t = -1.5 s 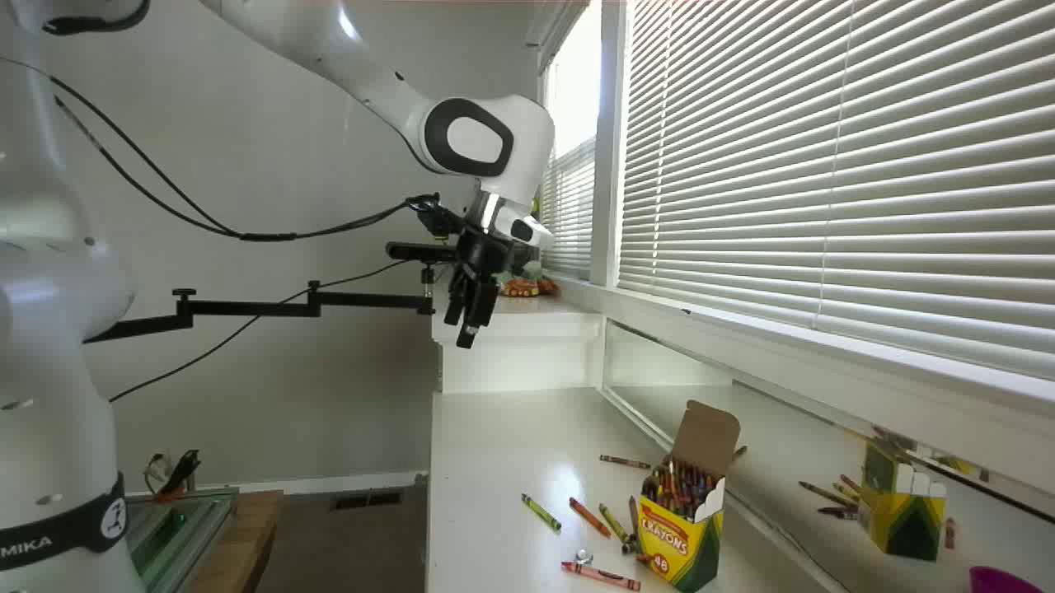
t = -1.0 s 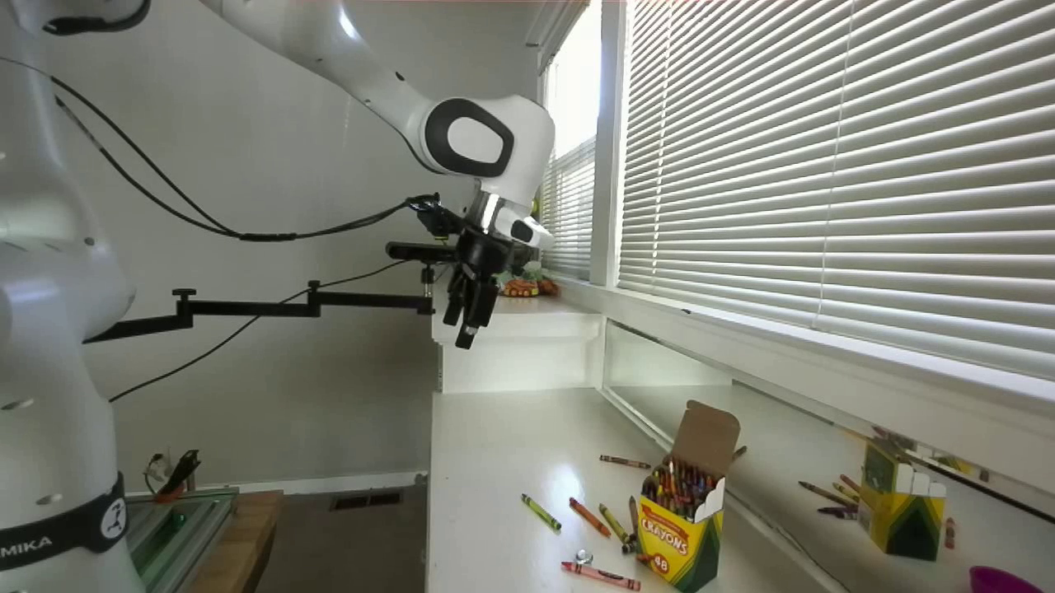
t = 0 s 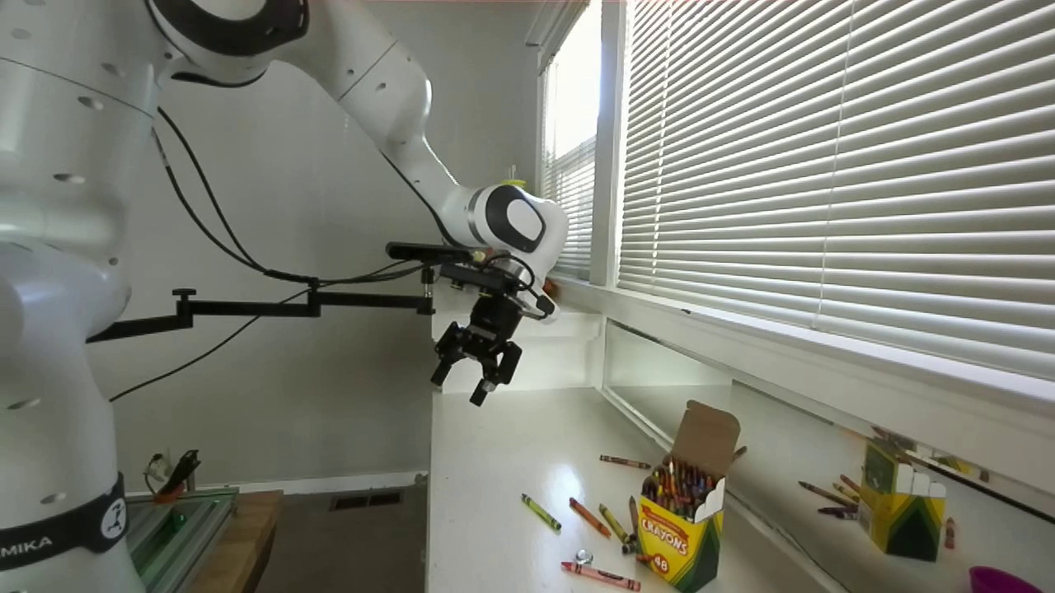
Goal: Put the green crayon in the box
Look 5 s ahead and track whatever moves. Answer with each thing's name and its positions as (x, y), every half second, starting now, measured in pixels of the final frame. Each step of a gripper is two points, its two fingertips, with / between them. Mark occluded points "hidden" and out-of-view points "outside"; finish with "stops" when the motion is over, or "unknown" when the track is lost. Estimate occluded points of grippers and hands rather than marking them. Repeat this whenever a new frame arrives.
gripper: (476, 403)/(439, 386) (503, 428)/(455, 419) (524, 433)/(470, 429) (546, 436)/(491, 441) (564, 443)/(514, 451) (559, 459)/(505, 464) (546, 464)/(497, 468) (542, 469)/(507, 472) (538, 483)/(508, 486) (530, 497)/(517, 499) (538, 497)/(514, 500)

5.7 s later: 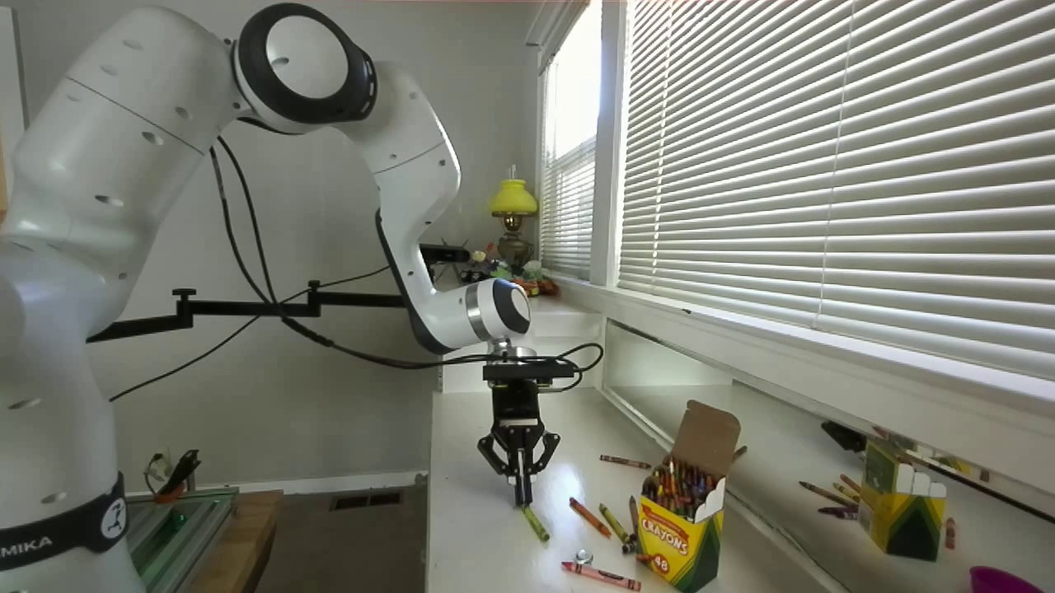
green crayon: (534, 521) (543, 515) (565, 470) (598, 420) (641, 395) (646, 394) (649, 392) (670, 394) (698, 419) (697, 450) (697, 457)
gripper: (531, 501)/(523, 502) (536, 501)/(534, 501) (562, 444)/(560, 444) (599, 384)/(596, 384) (644, 360)/(642, 360) (649, 358)/(646, 358) (646, 358)/(644, 358) (675, 358)/(672, 358) (704, 381)/(702, 380) (700, 418)/(698, 417) (703, 414)/(700, 414)

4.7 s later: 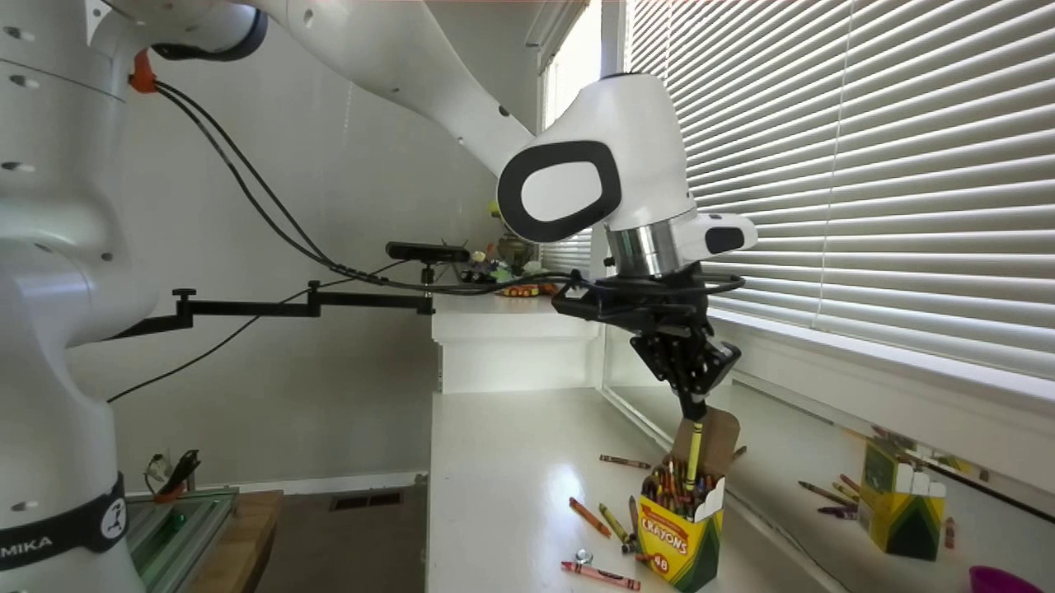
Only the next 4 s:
green crayon: (694, 455) (700, 459) (702, 465) (700, 485) hidden hidden hidden hidden hidden
gripper: (698, 418)/(696, 417) (705, 419)/(702, 418) (704, 429)/(702, 428) (702, 448)/(699, 446) (701, 472)/(699, 471) (700, 485)/(698, 483) (712, 479)/(683, 464) (639, 415)/(581, 392) (604, 334)/(552, 324)

